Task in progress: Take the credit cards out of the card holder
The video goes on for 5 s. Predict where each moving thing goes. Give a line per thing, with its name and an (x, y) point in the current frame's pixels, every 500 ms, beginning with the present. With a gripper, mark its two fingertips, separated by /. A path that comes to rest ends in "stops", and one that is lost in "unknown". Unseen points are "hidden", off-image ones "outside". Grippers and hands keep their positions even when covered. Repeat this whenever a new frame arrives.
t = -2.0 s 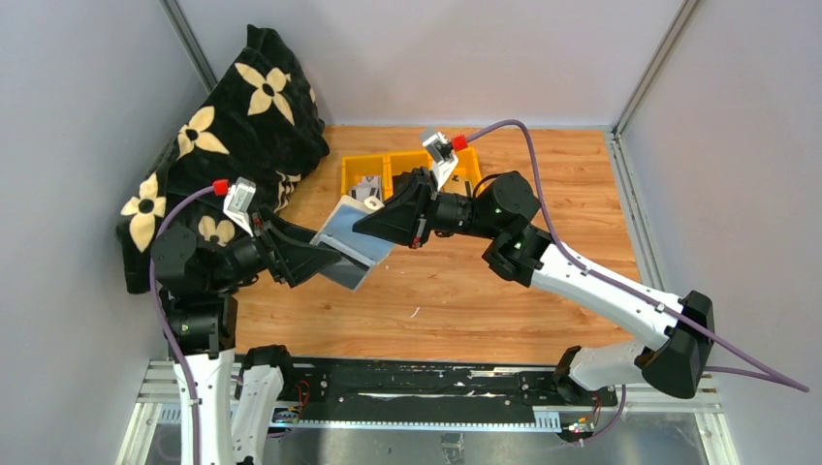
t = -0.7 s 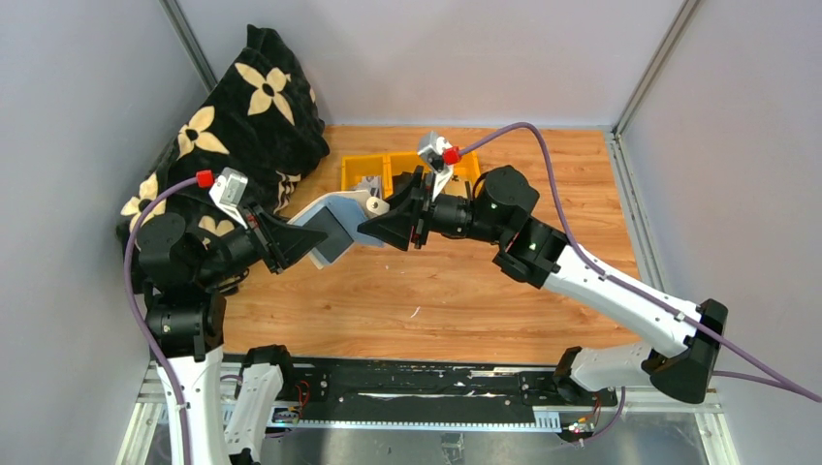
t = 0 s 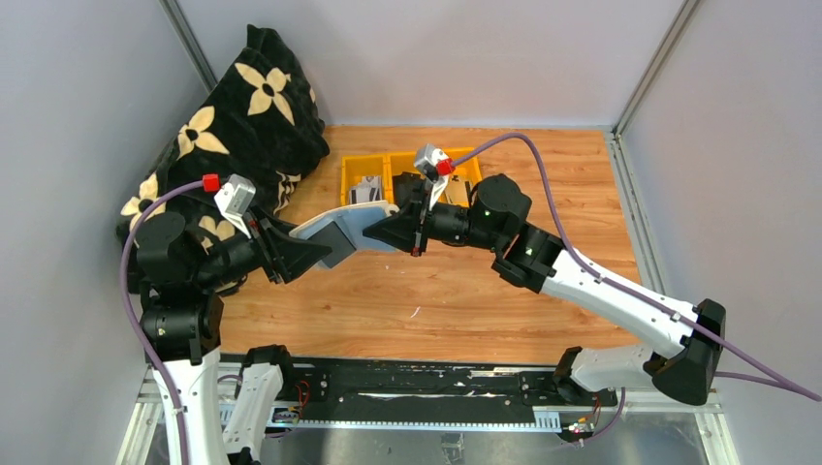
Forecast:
card holder with blue sleeves: (344, 230) (349, 226) (352, 223) (351, 222) (351, 221) (347, 225) (352, 231) (350, 232) (348, 235) (348, 240) (344, 249)
black credit card: (331, 244) (334, 236) (333, 227) (331, 225) (330, 224) (332, 228) (336, 235) (335, 236) (334, 239) (335, 245) (334, 253)
robot's left gripper: (323, 235)/(331, 246) (328, 238)/(335, 249) (325, 229)/(333, 242) (328, 232)/(330, 236) (328, 230)/(330, 231) (328, 233)/(330, 234) (333, 241)/(334, 243) (332, 241)/(334, 243) (334, 245)/(336, 249) (336, 251)/(337, 254) (337, 257)/(337, 260)
robot's right gripper: (364, 228)/(364, 228) (367, 225)/(367, 225) (372, 223)/(372, 222) (371, 228)/(371, 228) (395, 219)/(401, 210) (358, 224)/(364, 218) (346, 238)/(351, 234) (343, 236)/(345, 235) (343, 238)/(343, 237) (348, 244)/(348, 244) (351, 261)/(351, 261)

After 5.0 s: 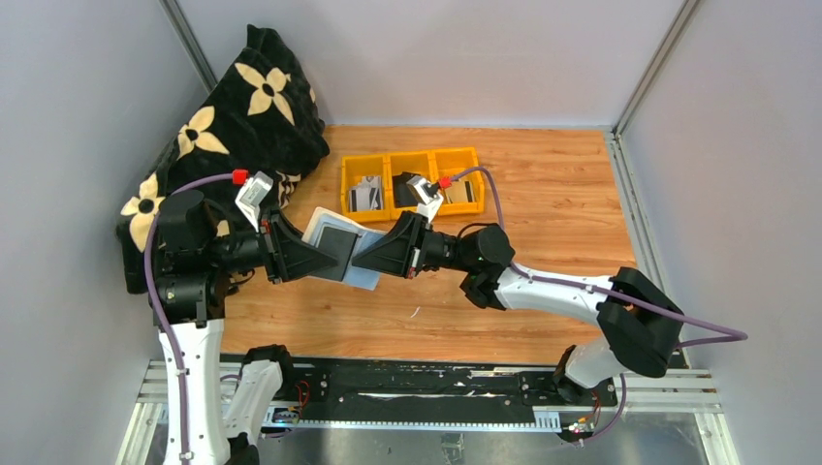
card holder with blue sleeves: (344, 249) (343, 248) (338, 249) (339, 253) (339, 251) (343, 259) (349, 267) (356, 276) (355, 270) (348, 259) (343, 254)
black credit card: (334, 253) (333, 253) (331, 250) (334, 246) (334, 245) (334, 253) (336, 263) (338, 274) (339, 269) (338, 257) (334, 252)
robot's right gripper: (352, 261)/(352, 261) (351, 272)/(347, 266) (336, 267)/(336, 264) (342, 261)/(341, 260) (366, 256)/(364, 242) (352, 243)/(359, 211) (347, 257)/(347, 255) (351, 268)/(350, 266) (347, 276)/(346, 262) (376, 242)/(378, 231) (346, 259)/(348, 255)

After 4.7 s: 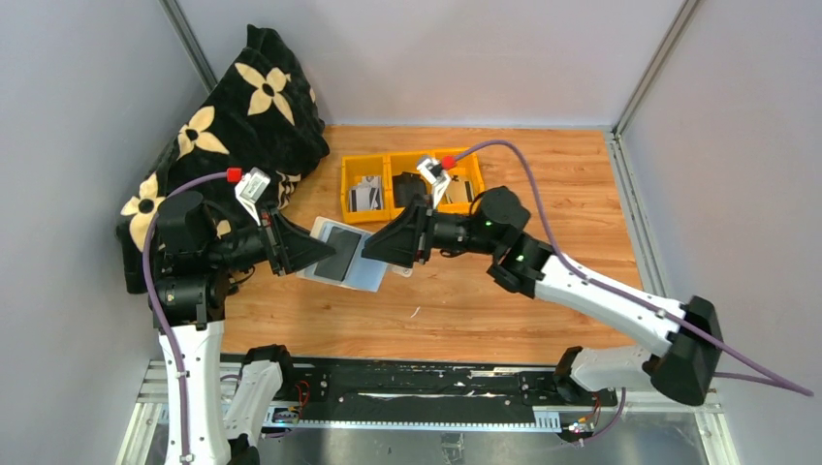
robot's right gripper: (362, 252)/(363, 244) (343, 259)/(345, 254) (338, 255)/(338, 255) (346, 261)/(345, 261) (351, 266)/(351, 266) (353, 270)/(348, 260) (338, 264)/(338, 264) (355, 263)/(355, 263) (356, 264)/(356, 264) (361, 267)/(361, 267) (356, 263)/(353, 257)

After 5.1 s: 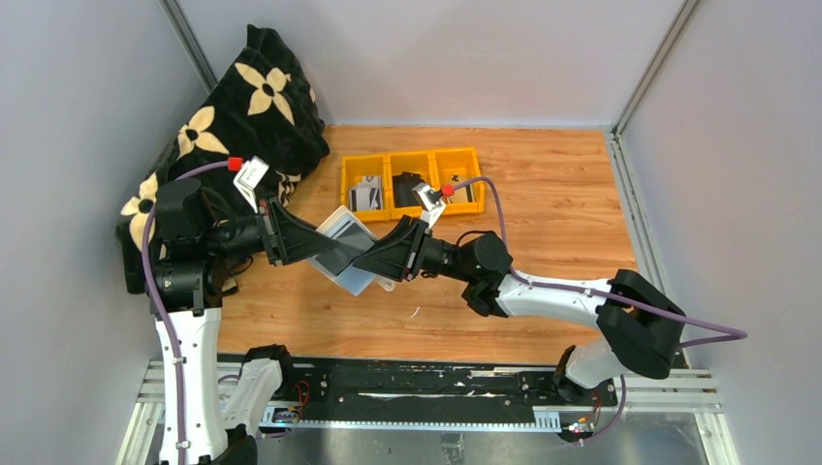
card holder with blue sleeves: (347, 250) (349, 252) (348, 248) (347, 244) (348, 248) (349, 250) (350, 247) (351, 243) (342, 235) (332, 227) (333, 228)
black credit card: (344, 249) (345, 250) (344, 247) (343, 244) (345, 247) (347, 250) (346, 249) (345, 247) (358, 240) (370, 233) (390, 210)
robot's left gripper: (334, 241)/(335, 243) (334, 242)/(335, 243) (333, 239)/(334, 241) (333, 238)/(334, 239) (333, 237)/(334, 239) (334, 240)/(335, 241) (333, 240)/(334, 241) (334, 231)/(335, 232) (334, 228)/(335, 229) (322, 221)/(325, 222) (313, 218)/(316, 220)
robot's right gripper: (354, 261)/(351, 256) (358, 258)/(358, 258) (363, 264)/(361, 261) (353, 254)/(350, 250) (351, 254)/(351, 254) (357, 256)/(357, 256) (358, 257)/(355, 254) (355, 249)/(355, 249) (363, 253)/(363, 253) (374, 246)/(374, 246) (415, 207)/(415, 207)

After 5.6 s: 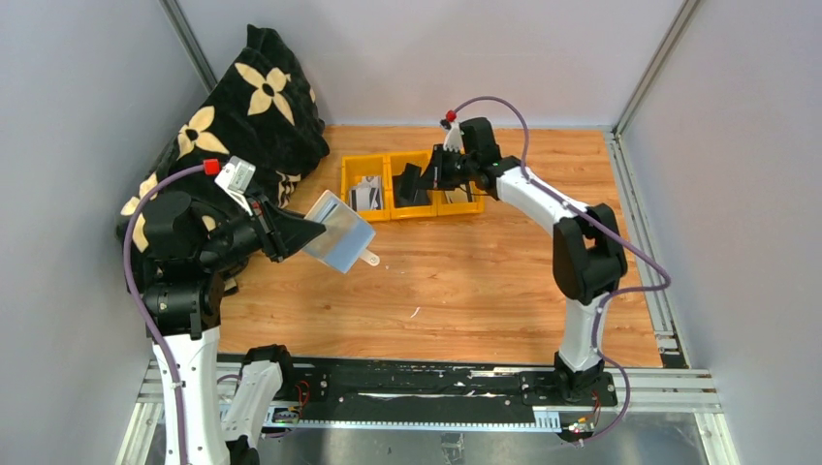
card holder with blue sleeves: (338, 232) (347, 235) (354, 233) (358, 234) (355, 238) (354, 242) (354, 247) (356, 249) (357, 250) (359, 255) (362, 262)
black credit card: (410, 181) (410, 183) (410, 188) (410, 190) (416, 194) (425, 204) (434, 215) (438, 220) hidden hidden (438, 220)
yellow three-compartment bin: (412, 184) (412, 184) (412, 184) (412, 184) (418, 189) (427, 198) (437, 210) stops
robot's left gripper: (322, 223)/(324, 225) (329, 226)/(331, 228) (334, 222)/(335, 222) (335, 221)/(336, 222) (334, 226)/(334, 227) (334, 230)/(335, 232) (334, 235)/(335, 237) (336, 237)/(336, 239) (336, 238)/(337, 239) (335, 238)/(336, 240) (335, 242)/(338, 246)
robot's right gripper: (416, 185)/(416, 185) (410, 180)/(410, 180) (412, 180)/(426, 179) (427, 169)/(452, 168) (435, 183)/(442, 182) (461, 212)/(468, 213) (433, 199)/(458, 198) (389, 242)/(388, 220) (375, 260)/(370, 237) (368, 254)/(368, 254) (372, 261)/(372, 261)

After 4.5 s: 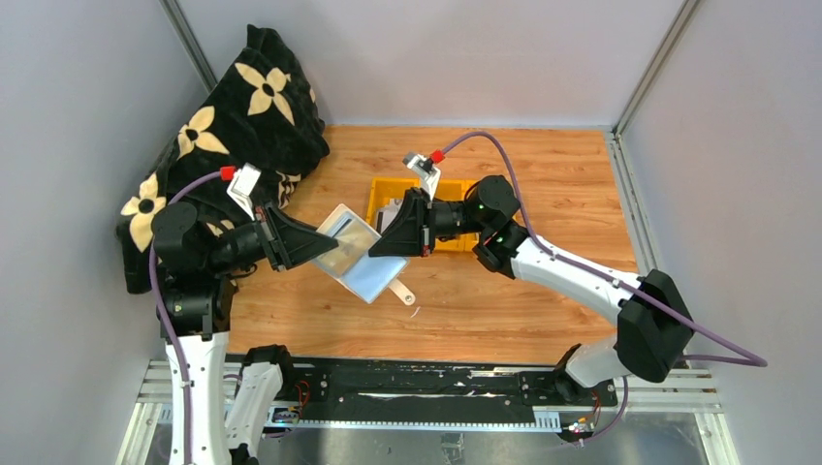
card holder with blue sleeves: (358, 254) (362, 261) (363, 267) (363, 268) (362, 268) (359, 267) stops
robot's left gripper: (335, 238)/(336, 239) (335, 240)/(338, 245) (337, 249)/(339, 253) (338, 253)/(340, 256) (333, 245)/(337, 249) (334, 247)/(338, 254) (340, 266)/(341, 270) (339, 263)/(339, 266) (338, 263)/(338, 266) (337, 262)/(338, 264) (338, 254)/(340, 259)
robot's right gripper: (368, 252)/(368, 252) (372, 261)/(372, 261) (373, 261)/(373, 261) (373, 260)/(373, 260) (372, 262)/(372, 262) (367, 269)/(367, 269) (365, 262)/(365, 262) (374, 261)/(372, 249) (397, 236)/(394, 218) (364, 260)/(363, 256) (364, 269)/(364, 269)

